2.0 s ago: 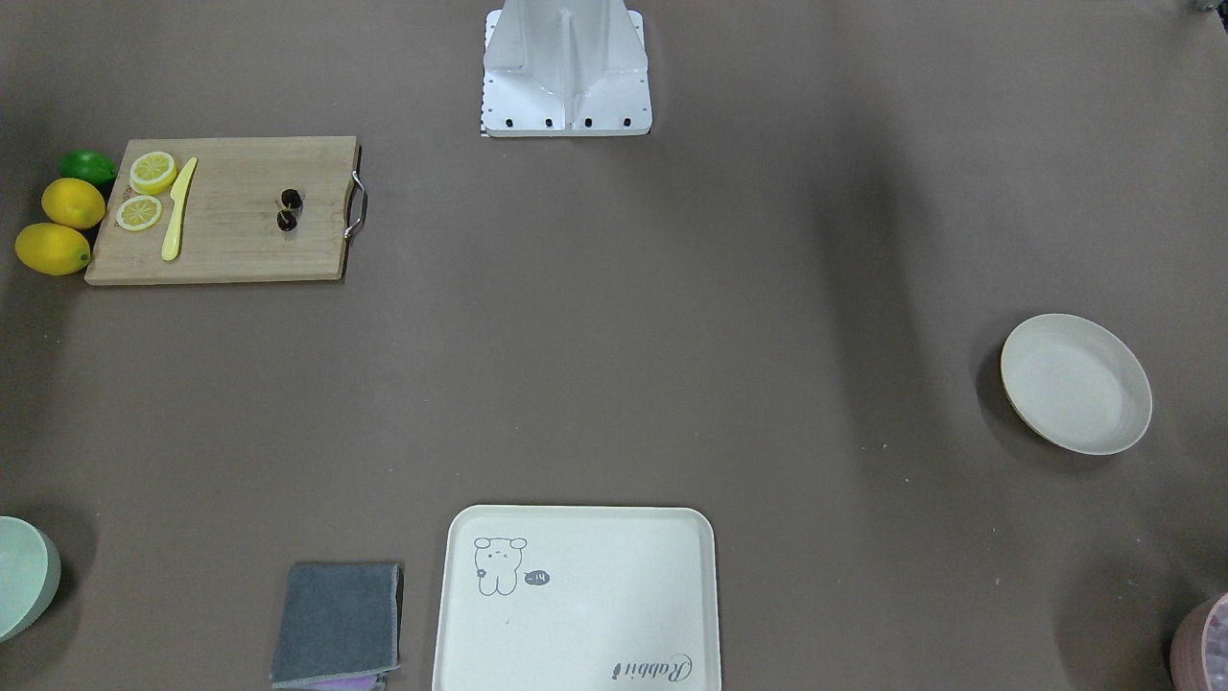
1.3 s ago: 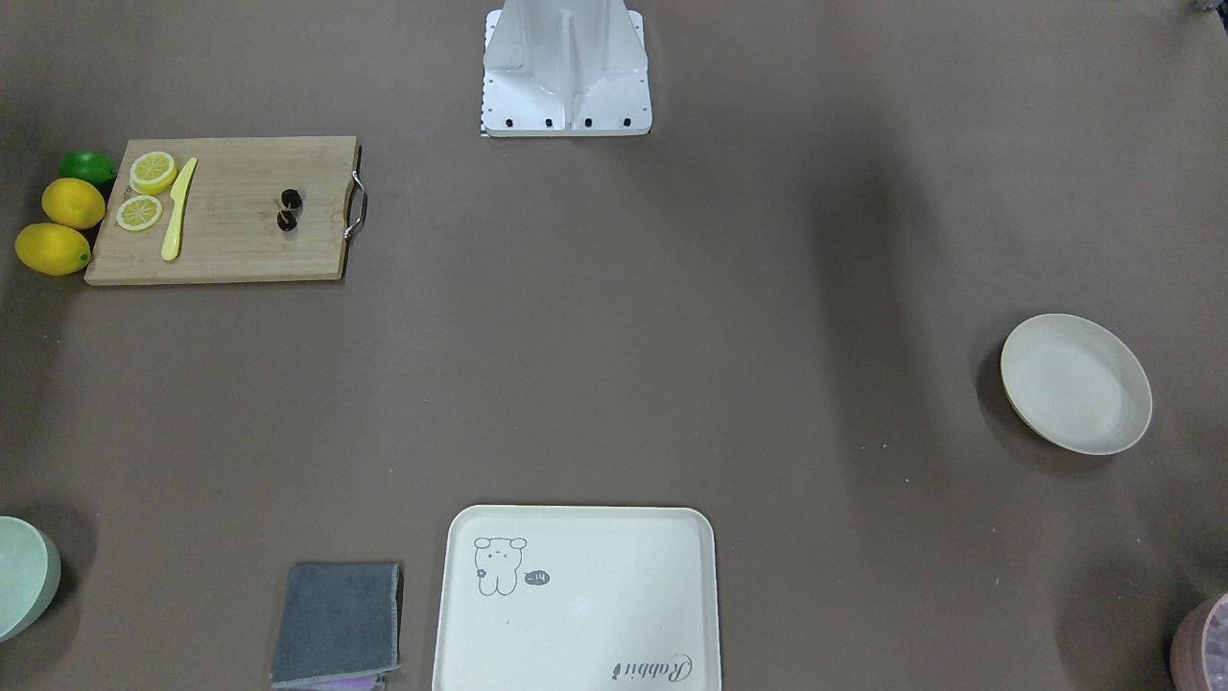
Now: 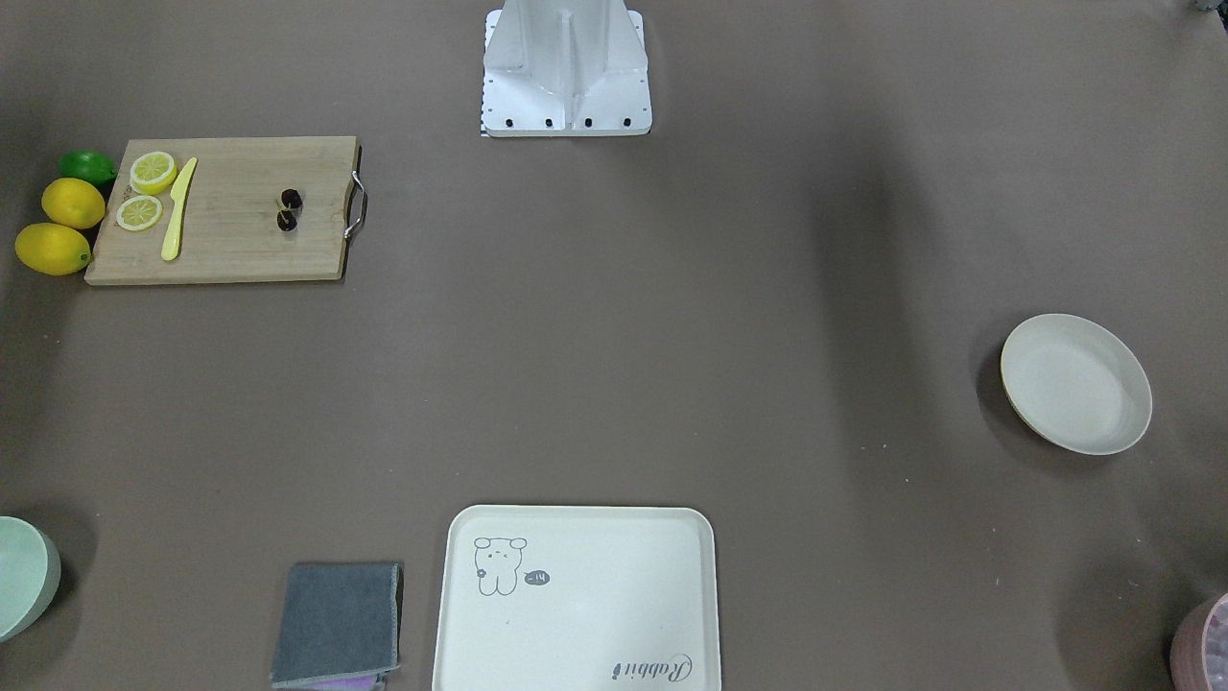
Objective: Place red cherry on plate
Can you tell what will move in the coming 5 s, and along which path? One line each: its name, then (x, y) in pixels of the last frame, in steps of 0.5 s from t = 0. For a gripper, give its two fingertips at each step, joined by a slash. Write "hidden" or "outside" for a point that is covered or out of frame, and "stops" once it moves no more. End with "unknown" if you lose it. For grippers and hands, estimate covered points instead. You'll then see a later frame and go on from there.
robot's left gripper: outside outside outside outside outside outside outside outside outside outside outside/(1190, 364)

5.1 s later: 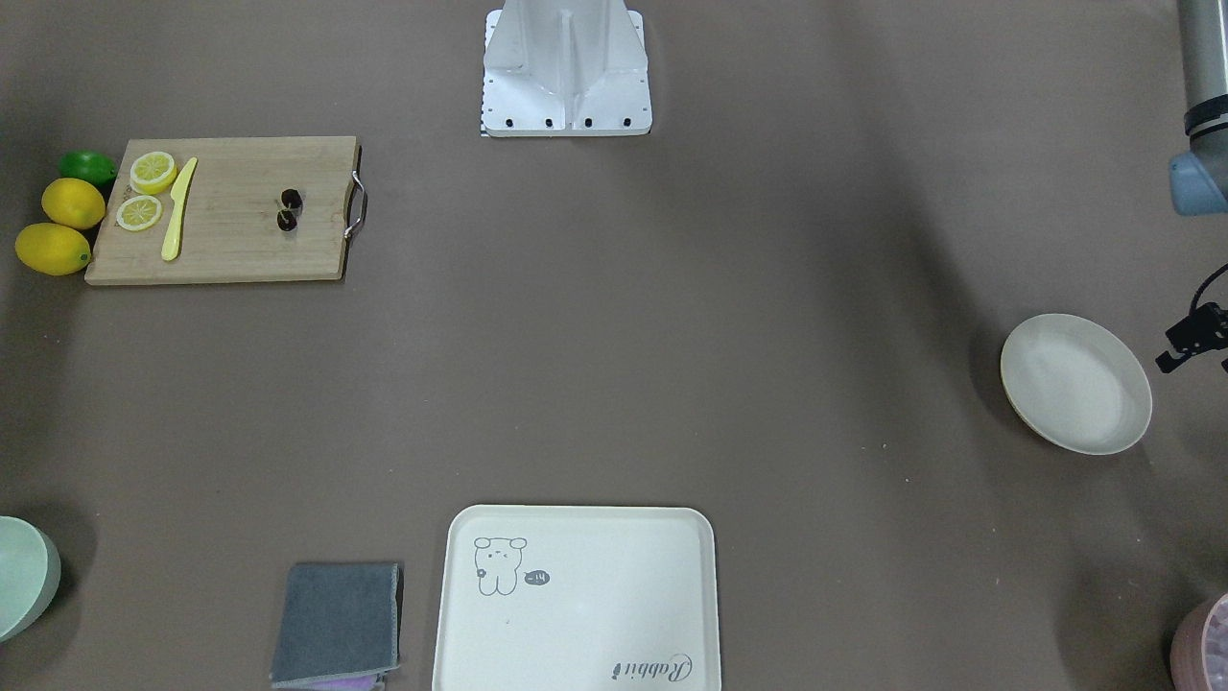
round white plate: (1076, 384) (1076, 384) (1075, 381) (1070, 369) (1065, 357) (1067, 359) (1074, 365) (912, 359) (681, 349) (570, 311) (557, 308)
robot's left gripper: outside/(1166, 367) (1173, 367)/(1113, 361) (1162, 363)/(1103, 358) (1149, 362)/(1099, 358) (1122, 360)/(1112, 359) (1134, 361)/(1128, 361) (1148, 367)/(1146, 366) (1025, 384)/(1023, 384) (755, 341)/(752, 341) (628, 300)/(626, 300) (629, 299)/(626, 299)

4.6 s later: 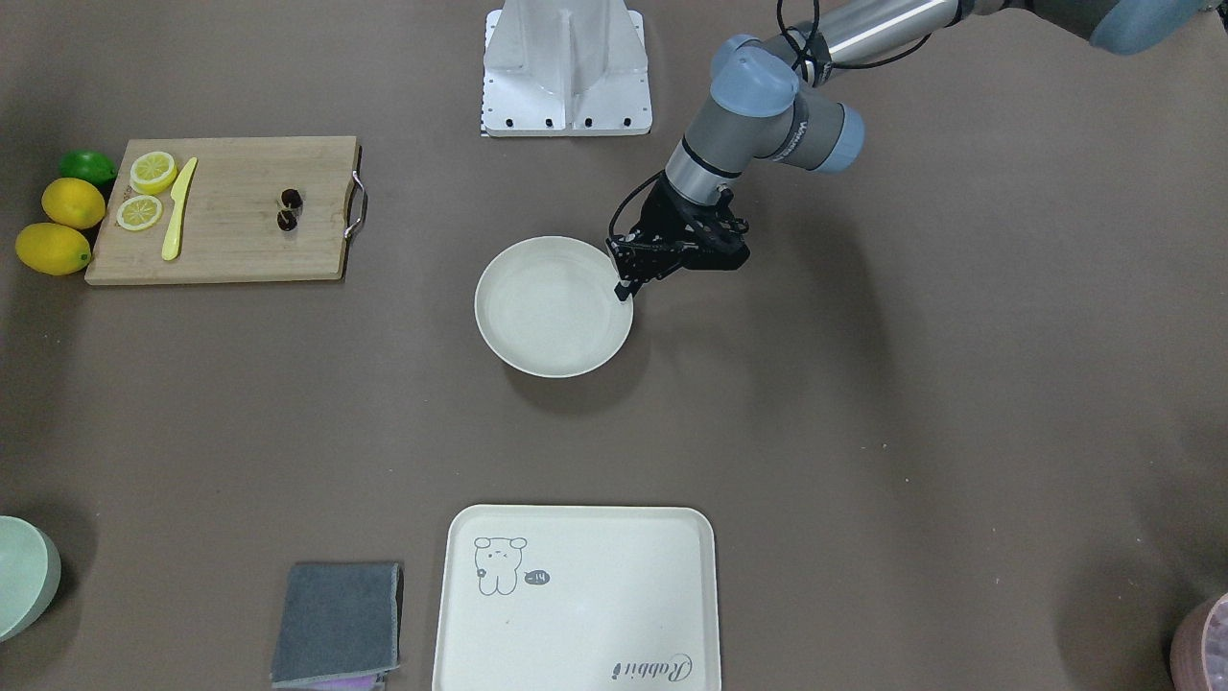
pair of dark red cherries: (288, 209) (288, 209) (288, 209) (288, 209) (288, 209) (288, 209) (288, 209) (288, 210) (289, 212) (295, 216) (340, 231)
robot's left gripper: (625, 298)/(622, 298) (630, 299)/(627, 299) (652, 301)/(620, 303) (737, 340)/(675, 336) (831, 372)/(766, 370) (858, 380)/(793, 380) (879, 390)/(809, 385) (881, 391)/(811, 386) (878, 391)/(808, 385) (877, 391)/(807, 385) (920, 405)/(846, 399)
robot's right gripper: outside outside outside outside (150, 276)/(76, 276) (270, 244)/(202, 243) (318, 219)/(253, 219) (312, 207)/(252, 208) (297, 210)/(275, 210) (283, 216)/(281, 216) (330, 225)/(328, 226)

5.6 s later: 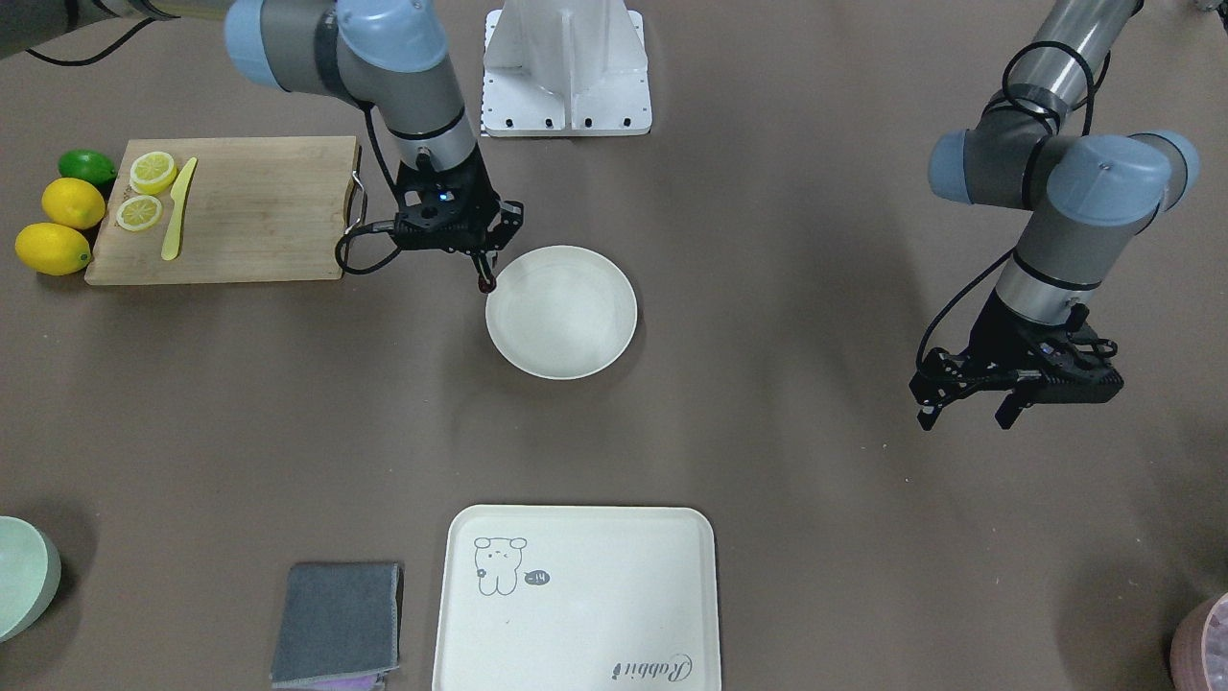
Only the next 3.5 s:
pair of dark red cherries: (487, 273) (525, 295) (552, 310) stops
robot's left gripper: (996, 424)/(924, 424) (1011, 426)/(939, 428) (1013, 426)/(941, 427) (1027, 409)/(958, 410) (1143, 398)/(1069, 396) outside/(1192, 362) outside outside
robot's right gripper: (482, 268)/(479, 268) (549, 307)/(546, 307) (576, 297)/(547, 301) (567, 290)/(500, 297) (369, 300)/(289, 311) (74, 328)/outside outside outside

